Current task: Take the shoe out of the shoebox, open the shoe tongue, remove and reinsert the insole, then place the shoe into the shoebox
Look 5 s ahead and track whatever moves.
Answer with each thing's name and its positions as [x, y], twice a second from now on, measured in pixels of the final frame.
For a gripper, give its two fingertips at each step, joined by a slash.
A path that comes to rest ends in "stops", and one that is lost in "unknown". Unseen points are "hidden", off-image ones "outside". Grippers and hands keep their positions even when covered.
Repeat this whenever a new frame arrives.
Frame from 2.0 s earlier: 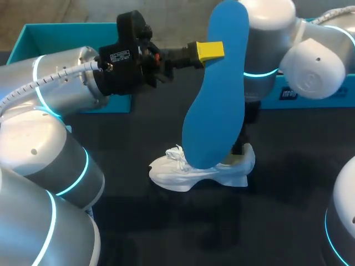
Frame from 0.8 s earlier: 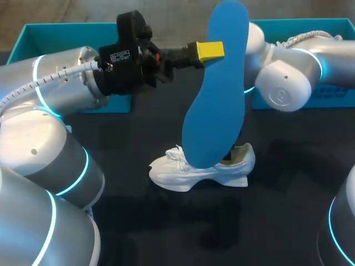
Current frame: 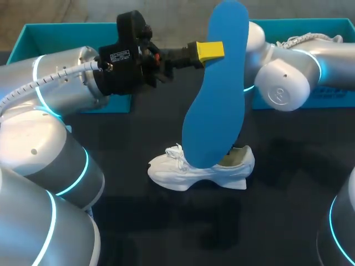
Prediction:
white sneaker: [201, 167] [199, 156] [196, 143] [193, 137] [191, 142] [192, 145] [196, 147] [196, 150] stops
robot's right gripper: [224, 157]/[224, 156] [225, 153]/[225, 152] [222, 148]/[222, 148] [212, 151]/[213, 151] [204, 158]/[205, 158] [206, 163]/[207, 163] [211, 164]/[212, 164] [207, 167]/[213, 168] [194, 158]/[220, 158] [196, 155]/[224, 153] [191, 147]/[219, 147]

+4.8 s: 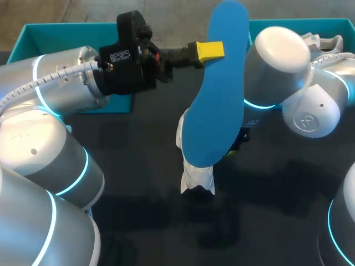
blue and black insole: [219, 90] [219, 90] [219, 90] [219, 90] [219, 90] [218, 85] [214, 81] [207, 79] [204, 76] [202, 74] [210, 67]
robot's left gripper: [223, 50]/[223, 49] [223, 50]/[223, 49] [223, 50]/[223, 49] [223, 50]/[223, 49] [223, 50]/[223, 49] [223, 50]/[223, 49] [219, 51]/[219, 51] [205, 57]/[205, 58] [201, 53]/[201, 54] [205, 58]/[205, 60] [209, 61]/[208, 63]
robot's right gripper: [196, 155]/[223, 153] [196, 136]/[222, 137] [205, 109]/[227, 116] [225, 92]/[237, 105] [240, 83]/[242, 102] stops

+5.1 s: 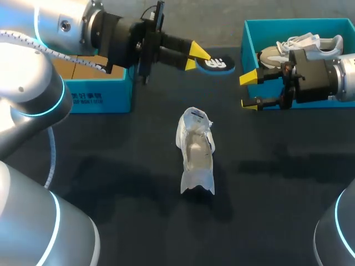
blue and black insole: [213, 65] [210, 64] [205, 98] [201, 106] [201, 106] [206, 104] [210, 103] [213, 102] [215, 100] [215, 100] [214, 104]
robot's left gripper: [209, 61]/[208, 63] [211, 66]/[210, 68] [206, 102]/[206, 103] [201, 119]/[200, 120] [201, 120]/[200, 121] [209, 120]/[208, 120] [216, 119]/[215, 119] [217, 118]/[216, 118] [218, 119]/[218, 119] [218, 120]/[214, 121] [213, 109]/[198, 121]
robot's right gripper: [240, 83]/[242, 103] [240, 83]/[242, 103] [240, 82]/[242, 102] [240, 80]/[243, 100] [235, 76]/[238, 96] [225, 77]/[228, 98] [217, 79]/[219, 98] [215, 87]/[216, 97] [214, 90]/[214, 92] [214, 92]/[214, 93] [214, 97]/[214, 98]

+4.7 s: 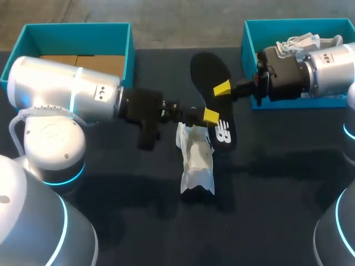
blue and black insole: [215, 100] [214, 106] [212, 111] [211, 117] [211, 116] [211, 115] [214, 115] [216, 115] [219, 116] [221, 114] [222, 113]
robot's left gripper: [217, 119]/[209, 124] [212, 101]/[193, 117] [210, 87]/[183, 107] [207, 74]/[174, 90] [208, 57]/[171, 65] [214, 59]/[175, 59] [225, 53]/[185, 58] [226, 57]/[186, 60] [234, 53]/[193, 57] [215, 59]/[178, 68] [193, 66]/[162, 81]
robot's right gripper: [214, 94]/[214, 95] [213, 99]/[214, 100] [212, 105]/[212, 106] [210, 110]/[211, 111] [211, 109]/[211, 110] [210, 108]/[210, 109] [211, 107]/[211, 108] [214, 107]/[215, 108] [218, 109]/[218, 109] [220, 106]/[220, 107] [221, 105]/[221, 106]

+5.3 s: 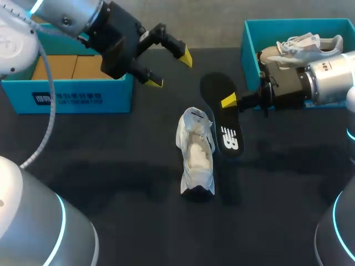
blue and black insole: [223, 114] [223, 108] [222, 104] [221, 104] [215, 109] [212, 110] [210, 110] [210, 110] [208, 115] [204, 116] [199, 116]
robot's left gripper: [189, 65]/[163, 83] [188, 63]/[167, 86] [183, 76]/[169, 100] [187, 77]/[179, 102] [196, 80]/[193, 101] [208, 82]/[206, 95] [212, 87]/[211, 94] [212, 92]/[211, 94] [211, 96]/[211, 98] [204, 101]/[205, 103] [202, 103]/[203, 105]
robot's right gripper: [222, 106]/[222, 107] [222, 103]/[222, 104] [222, 96]/[222, 97] [221, 96]/[221, 97] [214, 100]/[214, 101] [209, 101]/[209, 102] [209, 101]/[209, 102] [209, 101]/[209, 102] [214, 97]/[215, 111] [224, 98]/[231, 112] [225, 104]/[235, 113]

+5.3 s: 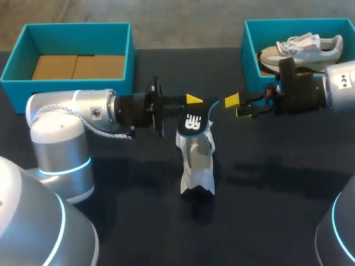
blue and black insole: [197, 117] [196, 118] [194, 119] [192, 122] [190, 128] [189, 132] [190, 135] [190, 137] [191, 142] [191, 146] [192, 150]
robot's left gripper: [202, 103]/[202, 106] [202, 103]/[202, 106] [202, 103]/[202, 106] [198, 111]/[198, 113] [195, 121]/[196, 124] [197, 128]/[197, 130] [196, 131]/[197, 133] [197, 135]/[197, 138] [196, 142]/[196, 144] [198, 144]/[198, 146] [197, 149]/[197, 151]
robot's right gripper: [226, 105]/[236, 113] [226, 104]/[236, 113] [226, 105]/[236, 113] [232, 119]/[243, 119] [236, 144]/[248, 138] [235, 168]/[247, 153] [232, 168]/[245, 153] [233, 177]/[245, 155] [229, 179]/[240, 156] stops

